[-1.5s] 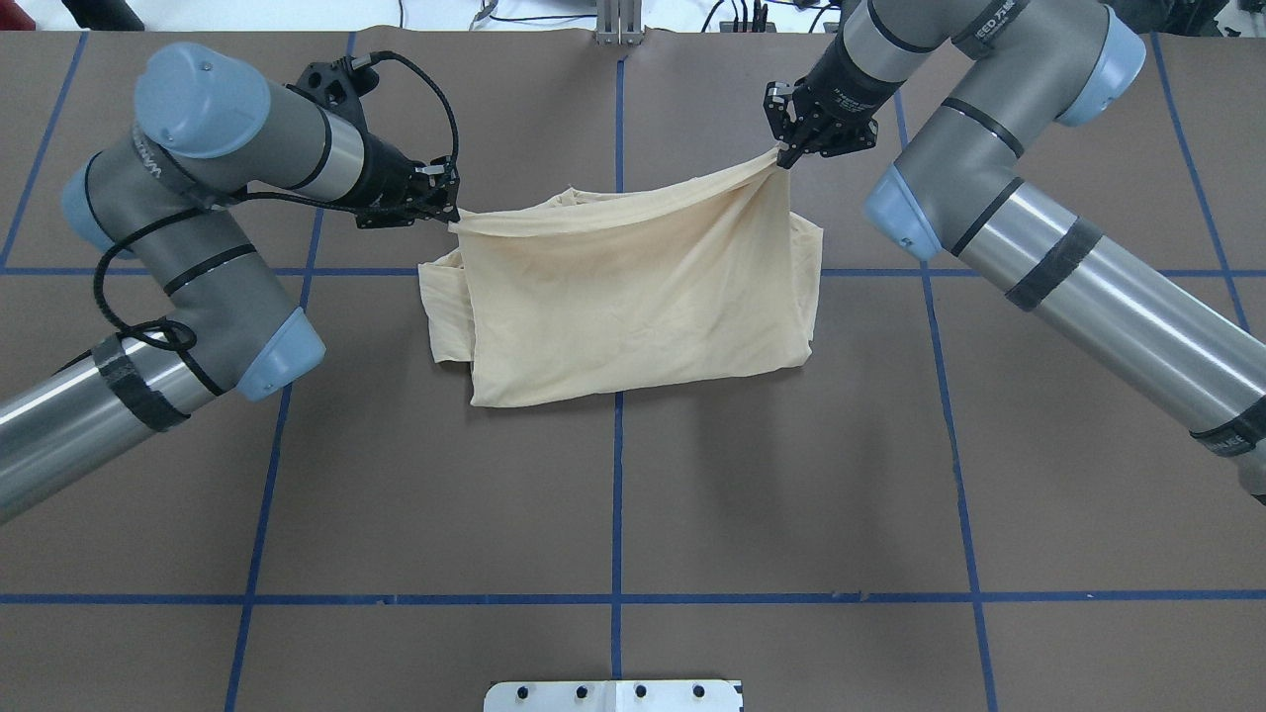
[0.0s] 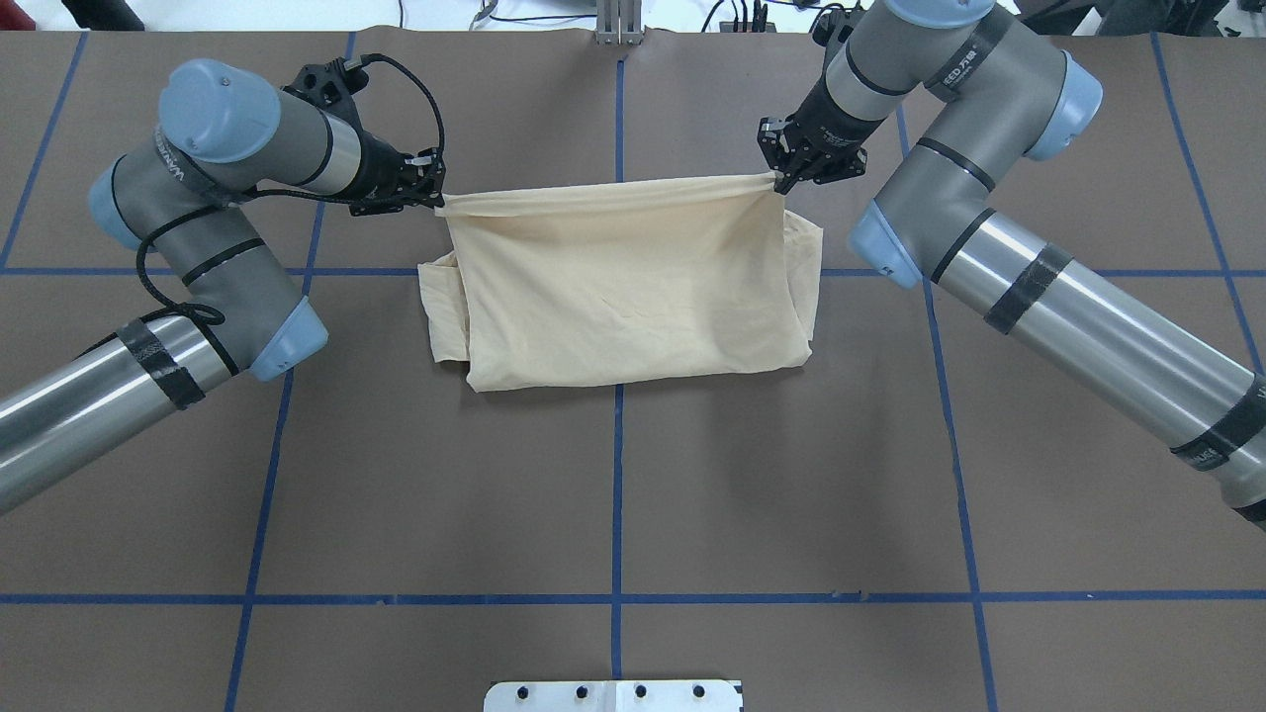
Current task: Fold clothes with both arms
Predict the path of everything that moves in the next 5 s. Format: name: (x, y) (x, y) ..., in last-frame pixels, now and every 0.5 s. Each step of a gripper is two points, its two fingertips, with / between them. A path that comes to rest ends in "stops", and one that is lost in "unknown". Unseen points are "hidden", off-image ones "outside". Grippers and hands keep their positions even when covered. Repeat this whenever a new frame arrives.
cream T-shirt: (625, 283) (625, 285) (625, 286) (625, 287) (625, 287) (625, 287) (625, 287) (625, 287) (626, 288) (640, 302) (718, 376)
robot's left gripper: (443, 199)/(443, 198) (463, 198)/(464, 198) (446, 208)/(476, 190) (411, 215)/(468, 182) (404, 210)/(462, 174) (406, 205)/(466, 168) (404, 204)/(465, 167) (402, 206)/(463, 169) (403, 205)/(463, 169) (399, 199)/(459, 161) (391, 195)/(451, 158)
robot's right gripper: (779, 186)/(780, 186) (768, 188)/(769, 189) (767, 187)/(790, 194) (759, 184)/(823, 203) (772, 267)/(837, 287) (775, 323)/(839, 344) (771, 342)/(830, 360) (791, 353)/(805, 358) (797, 356)/(799, 357) (806, 393)/(808, 394) (883, 508)/(885, 508)

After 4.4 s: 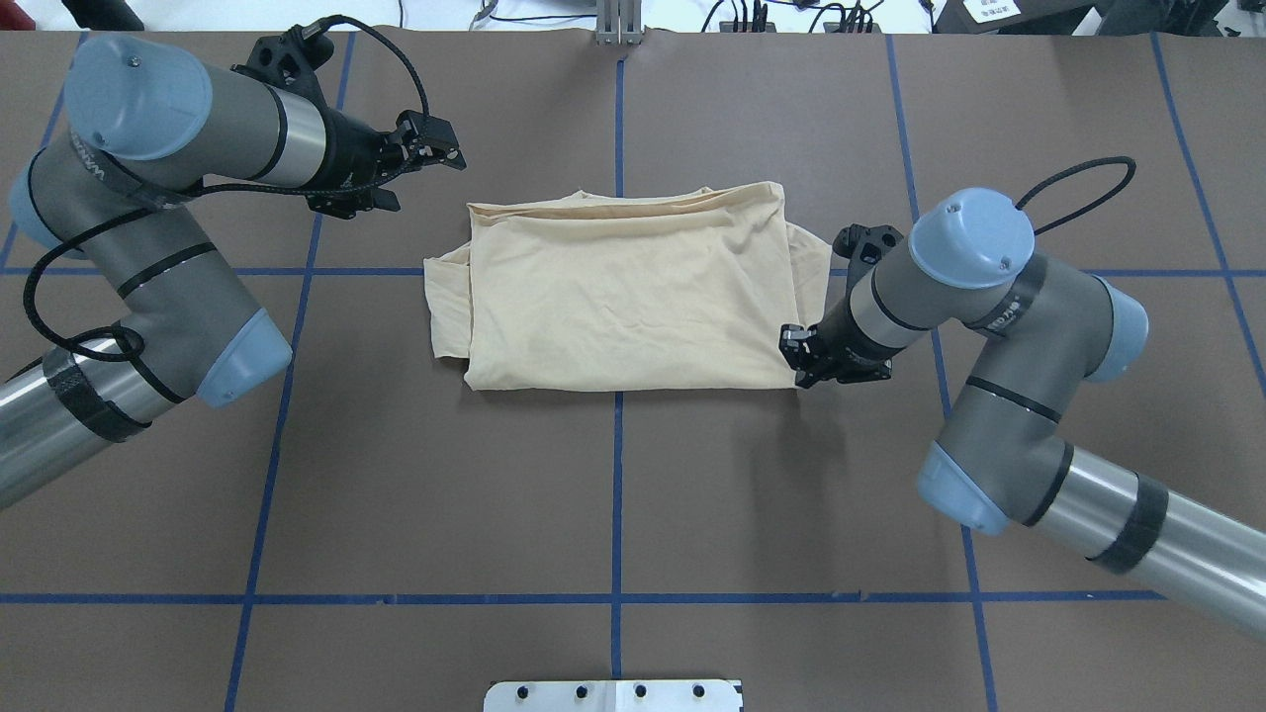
cream T-shirt: (627, 291) (704, 359) (770, 452) (803, 514) (803, 514) (803, 514) (803, 514) (803, 514) (803, 514) (799, 510) (794, 505)
robot's left gripper: (400, 201)/(460, 163) (393, 195)/(453, 157) (383, 195)/(442, 158) (380, 195)/(440, 158) (439, 271)/(502, 233) (537, 440)/(600, 398) (559, 476)/(616, 437) (566, 481)/(620, 446) (575, 486)/(625, 454) (592, 483)/(622, 464) (608, 445)/(609, 444)
robot's right gripper: (801, 378)/(803, 378) (869, 486)/(871, 486) (900, 652)/(903, 653) outside (767, 510)/(849, 540) (807, 360)/(884, 388) (815, 323)/(892, 346) stops

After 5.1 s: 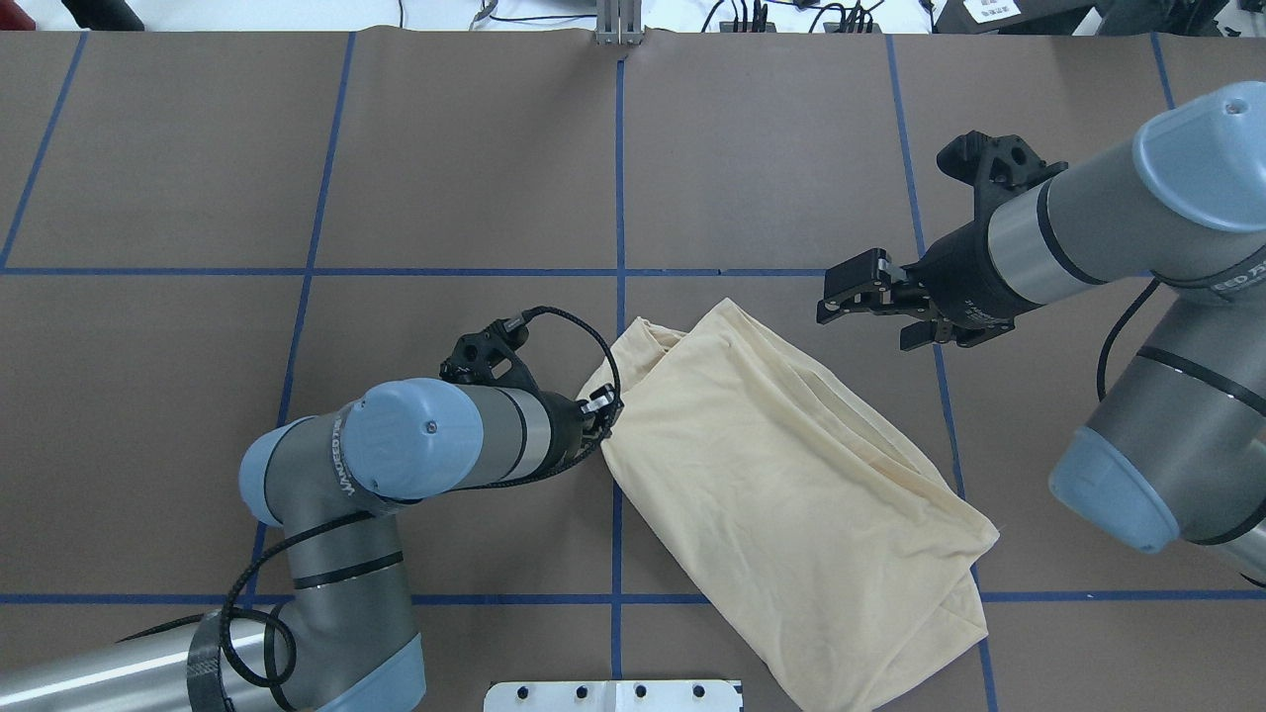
cream T-shirt: (793, 504) (724, 465) (667, 410) (652, 372) (645, 362) stops
robot's left gripper: (601, 427)/(602, 426) (554, 343)/(555, 343) (527, 259)/(528, 259) (552, 208)/(553, 207) (538, 184)/(556, 173) (484, 183)/(543, 151) (432, 201)/(494, 172) (420, 208)/(483, 180) stops
robot's right gripper: (821, 316)/(898, 340) (825, 315)/(902, 340) (827, 314)/(903, 339) (830, 309)/(906, 334) (828, 302)/(904, 325) (786, 305)/(861, 311) (730, 339)/(800, 328) (723, 375)/(784, 366) (745, 424)/(791, 418) (750, 448)/(783, 443) (746, 468)/(777, 463)

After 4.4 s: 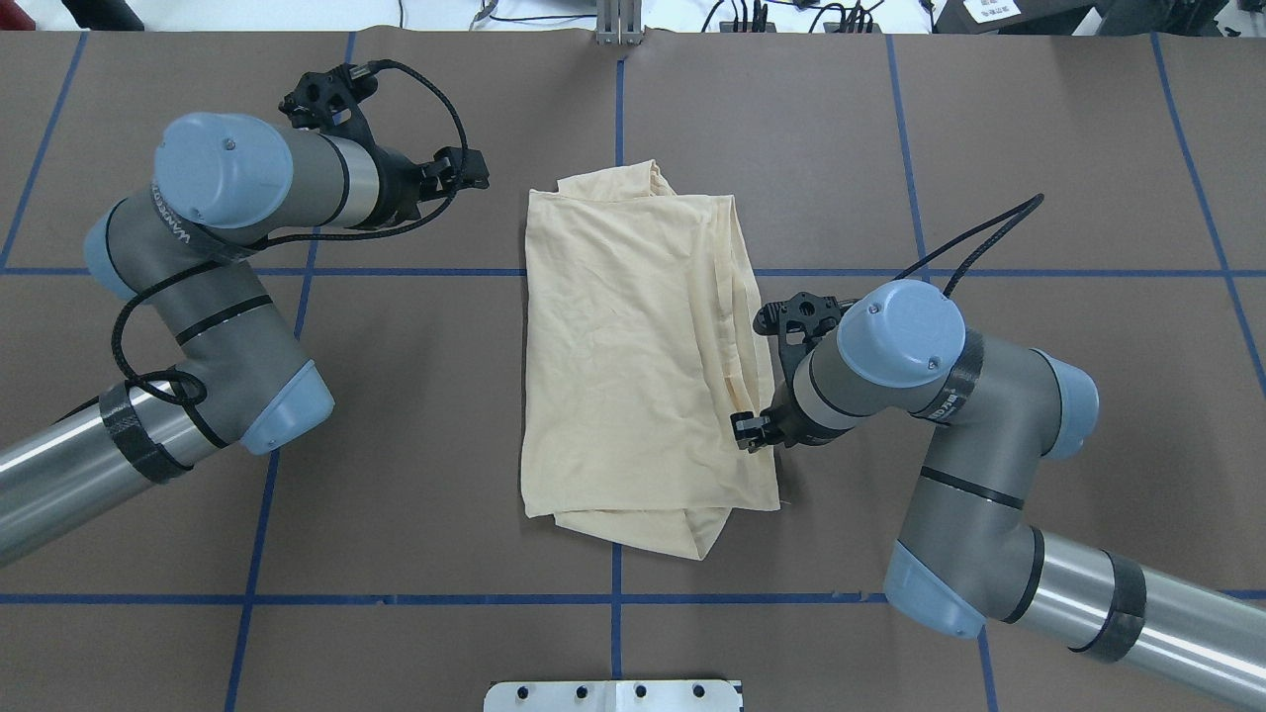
cream T-shirt: (645, 362) (646, 363) (646, 363) (650, 366) (661, 374) (672, 382) stops
robot's left gripper: (420, 209)/(482, 181) (420, 208)/(483, 180) (421, 207)/(484, 179) (423, 208)/(485, 179) (423, 208)/(485, 179) (424, 207)/(487, 179) (433, 203)/(497, 175) (444, 193)/(508, 164) stops
robot's right gripper: (749, 444)/(786, 438) (746, 465)/(778, 460) (755, 475)/(772, 473) (779, 480)/(780, 480) (807, 498)/(809, 498) (790, 502)/(825, 497) (765, 475)/(838, 466) (737, 421)/(803, 412) (722, 379)/(780, 367) (731, 354)/(779, 344) (746, 363)/(775, 358)

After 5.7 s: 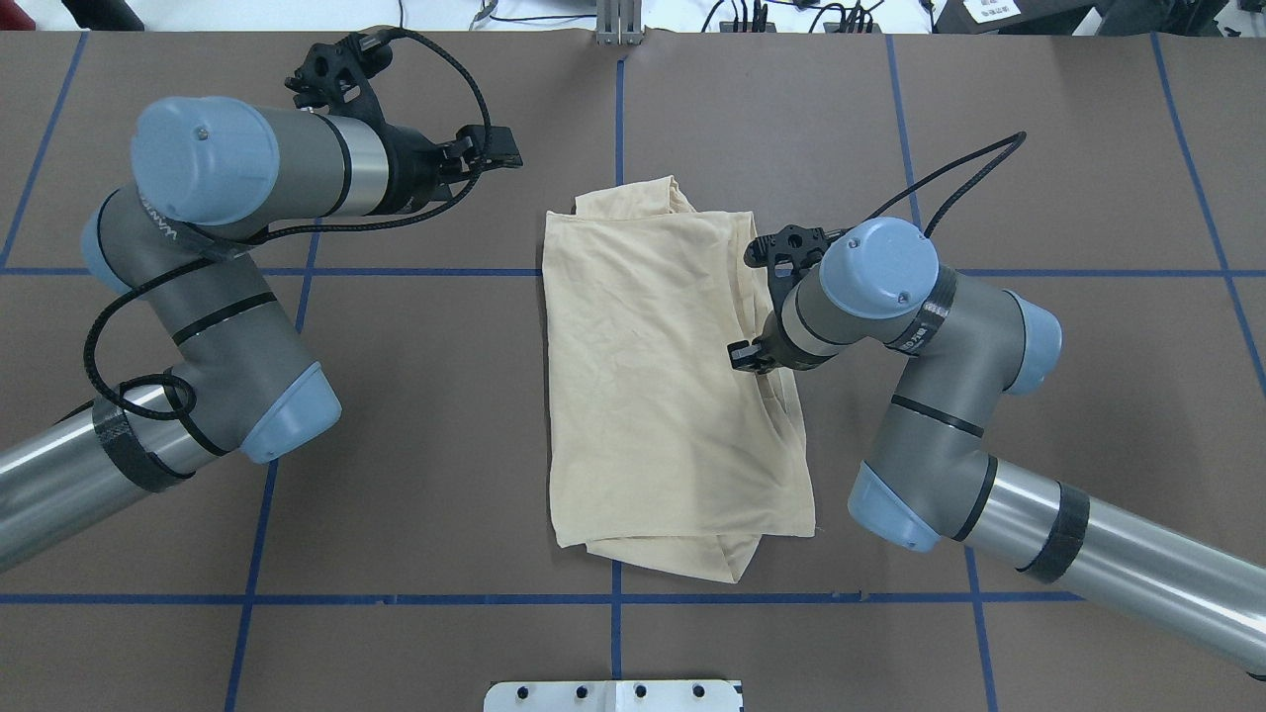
robot's right gripper: (761, 366)/(761, 366) (762, 365)/(762, 365) (756, 366)/(767, 364) (756, 366)/(768, 364) (759, 367)/(771, 365) (761, 368)/(767, 367) (759, 368)/(765, 367) (758, 369)/(764, 368) (761, 367)/(761, 367) (766, 353)/(766, 353) (785, 353)/(787, 352)

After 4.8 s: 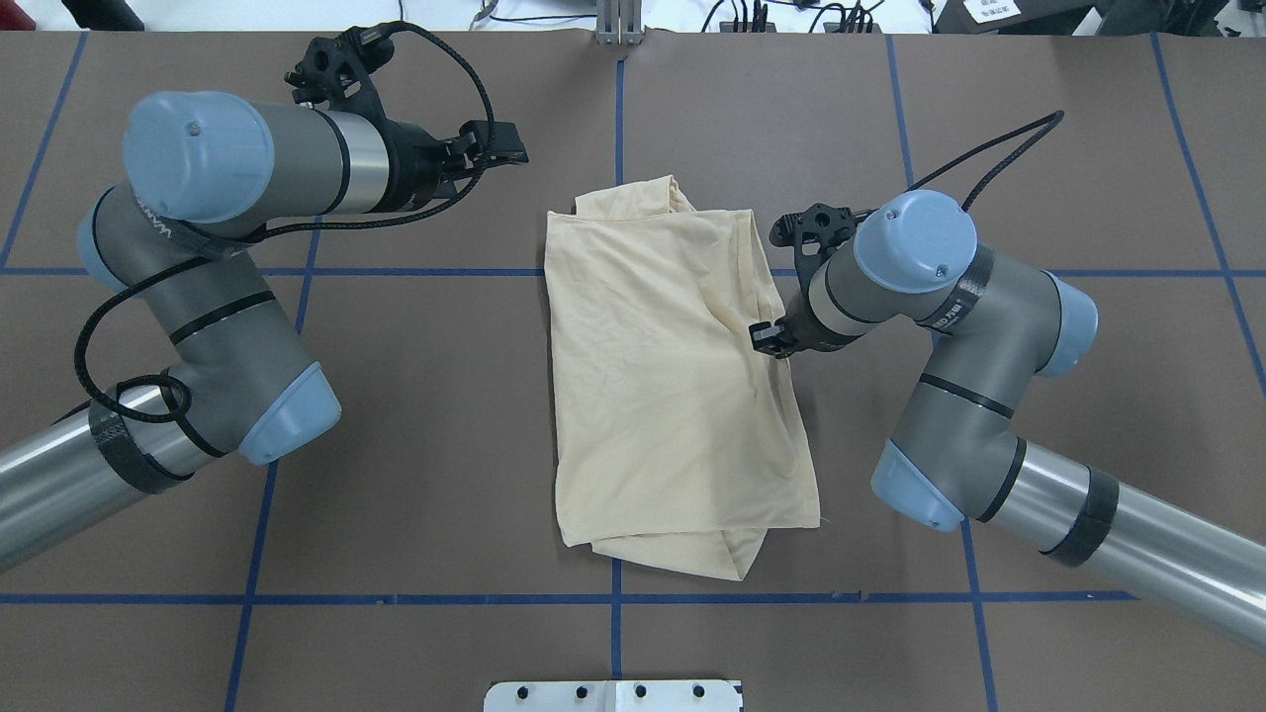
robot's left gripper: (457, 185)/(522, 155) (457, 185)/(522, 154) (456, 186)/(522, 155) (457, 185)/(522, 155) (457, 185)/(522, 155) (457, 185)/(523, 154) (457, 185)/(522, 154) (457, 184)/(522, 154) (458, 184)/(523, 154) (460, 185)/(525, 153) (498, 287)/(560, 249)
robot's right gripper: (780, 351)/(780, 351) (778, 356)/(805, 351) (752, 329)/(817, 314) (737, 284)/(796, 270) (740, 278)/(764, 272) (743, 280)/(766, 276) (754, 278)/(754, 278) (764, 267)/(764, 267) (792, 264)/(799, 262) (760, 252)/(810, 242) (742, 246)/(809, 247)

